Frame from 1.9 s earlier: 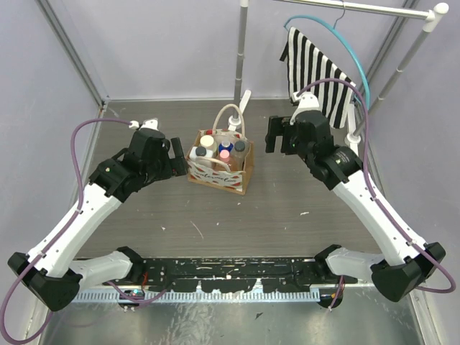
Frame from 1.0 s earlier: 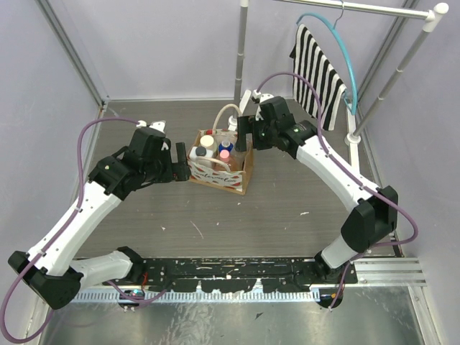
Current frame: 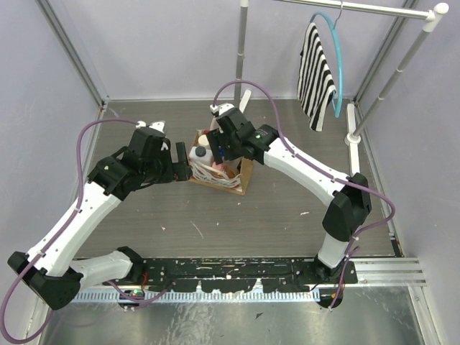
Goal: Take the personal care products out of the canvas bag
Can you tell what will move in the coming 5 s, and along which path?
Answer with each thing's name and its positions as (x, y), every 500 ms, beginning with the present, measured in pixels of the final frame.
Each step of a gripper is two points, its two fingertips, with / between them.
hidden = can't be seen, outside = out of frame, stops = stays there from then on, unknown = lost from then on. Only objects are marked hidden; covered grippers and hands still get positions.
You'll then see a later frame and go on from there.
peach bottle with pink cap: (222, 170) (224, 169) (224, 169) (224, 169) (224, 169) (224, 169) (225, 163) (232, 155) (264, 148) (279, 172) (280, 180)
robot's left gripper: (165, 174)/(191, 172) (165, 177)/(191, 174) (164, 180)/(190, 177) (167, 182)/(192, 179) (168, 184)/(193, 180) (169, 185)/(194, 182) (169, 185)/(194, 182) (169, 185)/(194, 182) (172, 187)/(196, 184) stops
robot's right gripper: (216, 158)/(235, 150) (216, 155)/(236, 145) (208, 163)/(228, 154) (211, 164)/(230, 155) (215, 173)/(234, 164) (214, 172)/(232, 164) (218, 153)/(233, 146) (225, 141)/(241, 134) (257, 130)/(276, 126) (276, 160)/(293, 157) (267, 153)/(290, 150)

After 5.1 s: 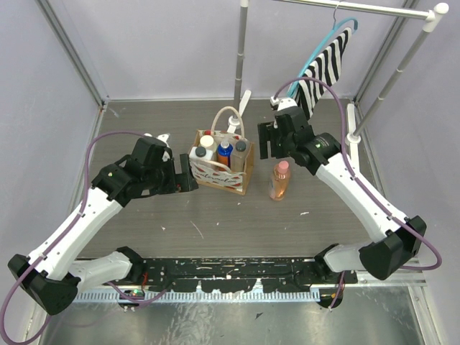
clear bottle with dark cap: (238, 160) (238, 160) (238, 160) (236, 159) (237, 156) (240, 147) (260, 135) (272, 157) (273, 163) stops
robot's left gripper: (173, 188)/(197, 185) (172, 189)/(196, 185) (170, 191)/(194, 187) (170, 191)/(194, 188) (170, 193)/(194, 189) (170, 193)/(194, 189) (168, 189)/(193, 186) (168, 159)/(194, 158) (187, 145)/(212, 149) (191, 150)/(214, 155) (193, 153)/(213, 157)
robot's right gripper: (261, 149)/(284, 146) (238, 145)/(255, 140) (233, 148)/(249, 144) (228, 147)/(246, 143) (231, 153)/(242, 149) (232, 143)/(245, 139) (252, 123)/(268, 119) (265, 147)/(280, 144) (266, 153)/(280, 151) (264, 150)/(279, 147) (265, 149)/(281, 146)

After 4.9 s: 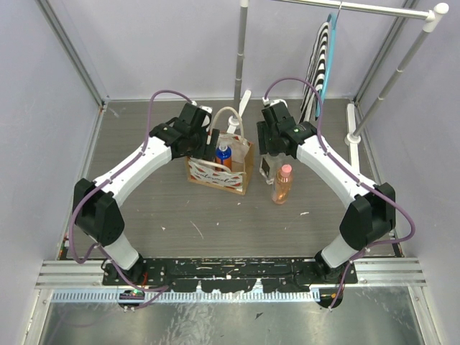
white bottle with dark cap: (202, 162) hidden hidden (194, 132) (164, 134) (164, 167) (169, 177) stops
orange bottle with blue top: (224, 158) (224, 158) (224, 158) (224, 158) (224, 160) (224, 160) (225, 159) (234, 132) (262, 111) (269, 133) (270, 137)
robot's left gripper: (193, 153)/(213, 157) (194, 155)/(215, 159) (194, 157)/(213, 161) (181, 121)/(203, 125) (147, 122)/(172, 124) (154, 159)/(176, 161) (159, 173)/(180, 172) (156, 174)/(182, 170) (152, 144)/(179, 140) (184, 136)/(208, 139) (197, 146)/(219, 152)
robot's right gripper: (265, 149)/(280, 146) (262, 148)/(282, 146) (249, 138)/(272, 134) (234, 143)/(254, 138) (213, 151)/(232, 144) (216, 161)/(234, 153) (217, 158)/(231, 152) (224, 134)/(240, 128) (259, 107)/(276, 104) (261, 128)/(276, 125) (263, 131)/(278, 129)

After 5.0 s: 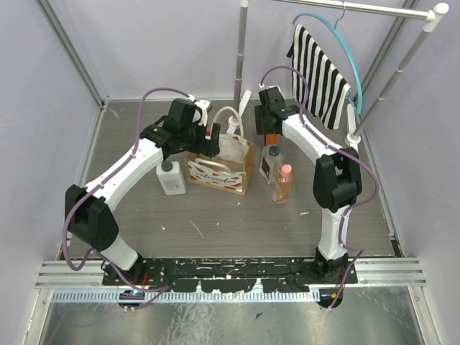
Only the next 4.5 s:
pale green bottle with cream cap: (208, 152) hidden hidden (208, 152) (208, 141) (171, 119) (170, 138) (176, 159) (176, 163) (175, 164)
robot's left gripper: (197, 145)/(219, 151) (197, 149)/(218, 155) (199, 150)/(220, 155) (201, 150)/(218, 154) (198, 135)/(217, 139) (162, 108)/(184, 111) (154, 139)/(175, 139) (166, 156)/(184, 155) (162, 157)/(186, 156) (150, 144)/(177, 140)
robot's right gripper: (263, 131)/(278, 129) (263, 131)/(278, 130) (259, 134)/(278, 131) (257, 126)/(281, 123) (263, 112)/(289, 110) (252, 117)/(277, 113) (224, 130)/(248, 121) (219, 142)/(242, 132) (227, 144)/(252, 134) (258, 128)/(286, 124)

